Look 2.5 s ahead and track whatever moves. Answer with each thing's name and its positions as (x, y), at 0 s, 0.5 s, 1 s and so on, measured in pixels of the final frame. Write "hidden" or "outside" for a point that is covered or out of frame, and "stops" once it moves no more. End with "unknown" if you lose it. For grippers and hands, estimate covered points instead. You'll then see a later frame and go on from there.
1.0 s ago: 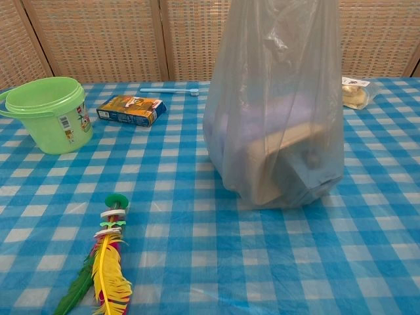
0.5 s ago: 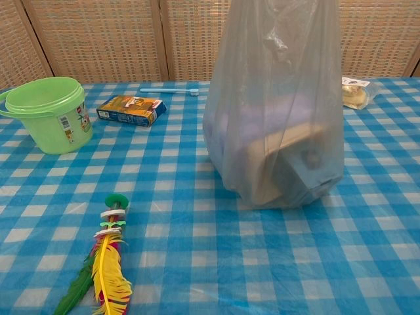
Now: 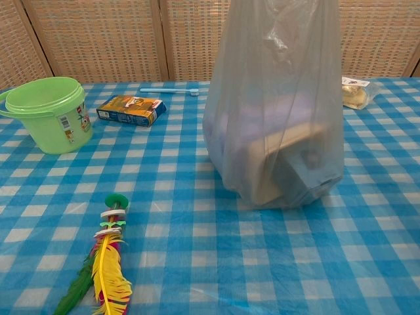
translucent plastic bag with items: (276, 105) (276, 105) (270, 104) (250, 102) (244, 109) (246, 110)

